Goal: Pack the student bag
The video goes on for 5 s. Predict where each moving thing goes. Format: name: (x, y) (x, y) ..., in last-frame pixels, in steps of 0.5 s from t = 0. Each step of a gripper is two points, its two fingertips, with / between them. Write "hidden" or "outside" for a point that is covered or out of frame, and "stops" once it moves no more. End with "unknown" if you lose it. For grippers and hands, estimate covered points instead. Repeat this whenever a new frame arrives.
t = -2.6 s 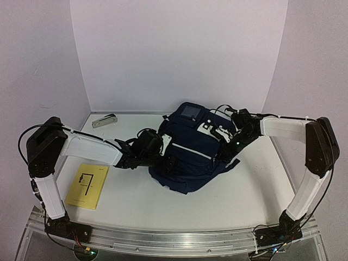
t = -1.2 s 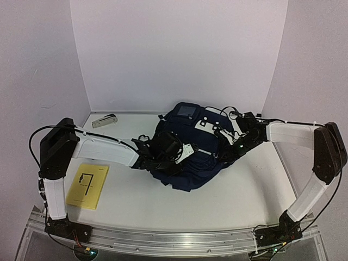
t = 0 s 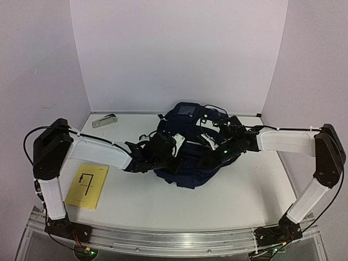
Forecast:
left gripper: (179, 171)/(175, 173) (188, 173)/(181, 179) (199, 175)/(188, 185) (195, 173)/(188, 182) (194, 171)/(187, 179) (192, 169)/(189, 173) (192, 169)/(189, 172) (192, 169)/(190, 172) (185, 165)/(183, 167) (172, 158)/(171, 160) (160, 151)/(158, 153)
right gripper: (197, 166)/(202, 169) (203, 161)/(207, 163) (211, 155)/(214, 157) (211, 156)/(214, 158) (208, 162)/(212, 163) (203, 166)/(207, 167) (202, 167)/(206, 168) (200, 168)/(205, 170) (203, 166)/(208, 168) (208, 161)/(213, 165) (213, 157)/(218, 162)

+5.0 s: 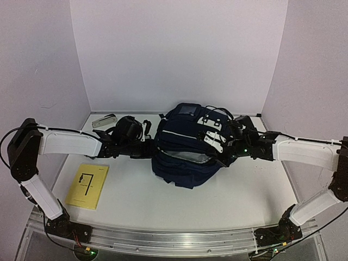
yellow book: (87, 186) (87, 186) (87, 186) (87, 186) (87, 186) (87, 186) (87, 186) (94, 186) (112, 189) (122, 195) (129, 190)
left gripper: (159, 151)/(158, 152) (156, 140)/(155, 141) (141, 139)/(136, 144) (118, 146)/(105, 156) (94, 156)/(78, 172) (86, 164)/(70, 182) (80, 167)/(68, 188) (90, 163)/(79, 183) (111, 161)/(101, 178) (124, 163)/(115, 179) (125, 164)/(117, 179)
right gripper: (213, 157)/(219, 162) (212, 145)/(217, 148) (208, 145)/(213, 148) (202, 153)/(209, 156) (193, 157)/(202, 162) (188, 160)/(199, 165) (187, 163)/(197, 167) (185, 166)/(195, 170) (176, 183)/(184, 184) (159, 211)/(165, 211) (151, 200)/(157, 200)

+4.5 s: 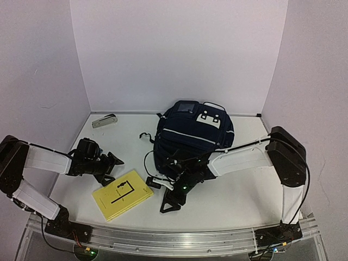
navy blue backpack: (192, 141) (194, 140) (196, 138) stops
yellow book: (122, 195) (128, 191) (137, 184) (140, 182) (140, 182) (140, 183) (139, 183) (136, 181) (134, 180) (135, 177) (139, 176)
left gripper: (124, 163)/(115, 179) (125, 164)/(117, 179) (127, 165)/(119, 179) (129, 169)/(122, 179) (127, 174)/(122, 181) (122, 181)/(120, 183) (121, 181)/(119, 183) (122, 177)/(116, 184) (124, 173)/(117, 181) (125, 167)/(119, 174) (125, 171)/(121, 176)
right gripper: (160, 212)/(166, 211) (152, 201)/(158, 201) (150, 185)/(156, 185) (150, 183)/(156, 183) (150, 184)/(155, 183) (149, 183)/(154, 182) (147, 182)/(153, 182) (144, 181)/(150, 181) (143, 181)/(149, 183) (144, 179)/(152, 185) (146, 175)/(156, 181)

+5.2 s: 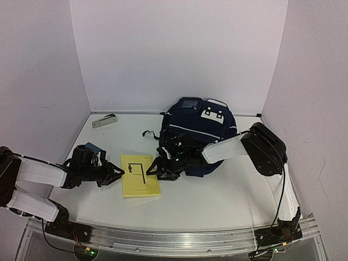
navy blue backpack: (198, 136) (202, 132) stops
yellow book: (140, 176) (144, 181) (139, 195) (133, 201) (131, 202) (132, 202) (137, 197) (143, 189) (146, 186) (145, 187) (141, 183)
left gripper: (125, 172)/(121, 176) (139, 174)/(135, 178) (153, 142)/(150, 144) (142, 150)/(135, 155) (125, 174)/(114, 182) (119, 186)/(108, 194) (119, 186)/(111, 194) (125, 182)/(117, 190) (130, 176)/(119, 184) (129, 174)/(115, 184) (121, 177)/(111, 185)
right gripper: (146, 173)/(158, 179) (149, 168)/(160, 173) (143, 174)/(155, 179) (143, 178)/(154, 181) (147, 186)/(157, 188) (151, 200)/(160, 200) (160, 197)/(166, 199) (167, 188)/(171, 189) (169, 179)/(173, 180) (166, 176)/(172, 178) (160, 176)/(169, 179)

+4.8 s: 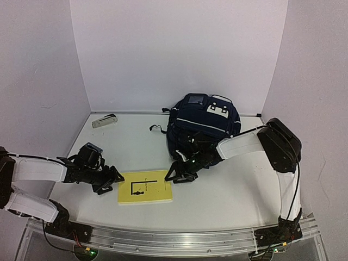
yellow book: (145, 187) (135, 178) (121, 167) (112, 160) (110, 163) (110, 163) (114, 155) (117, 157) (126, 160) (140, 165) (146, 170)
left gripper: (125, 179)/(113, 189) (116, 173)/(108, 179) (102, 162)/(96, 166) (98, 150)/(89, 159) (95, 152)/(86, 165) (96, 152)/(89, 164) (99, 148)/(94, 156) (103, 148)/(98, 154) (114, 148)/(108, 152) (128, 149)/(124, 152) (135, 152)/(131, 154)
right gripper: (165, 179)/(173, 182) (152, 172)/(161, 175) (135, 162)/(145, 165) (126, 156)/(135, 158) (123, 156)/(133, 159) (123, 156)/(133, 159) (127, 154)/(136, 157) (133, 163)/(141, 164) (146, 168)/(152, 167) (162, 167)/(167, 167) (160, 171)/(164, 170)

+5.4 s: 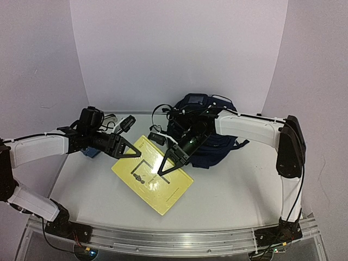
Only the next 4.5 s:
yellow book: (152, 175) (161, 140) (164, 117) (164, 113) (164, 111) (162, 113) (156, 119) (144, 127) (138, 128) (136, 137)
left gripper: (141, 154)/(137, 157) (131, 134)/(126, 141) (135, 126)/(132, 138) (152, 134)/(150, 146) (159, 121)/(158, 132) (159, 122)/(157, 131) (154, 130)/(152, 136) (140, 139)/(138, 145) (132, 141)/(129, 147) (131, 149)/(128, 154)
right gripper: (158, 174)/(163, 173) (164, 140)/(168, 141) (166, 116)/(170, 119) (166, 111)/(170, 115) (167, 110)/(171, 114) (165, 112)/(169, 117) (165, 118)/(171, 123) (181, 119)/(187, 124) (193, 139)/(200, 142) (199, 143)/(205, 145)

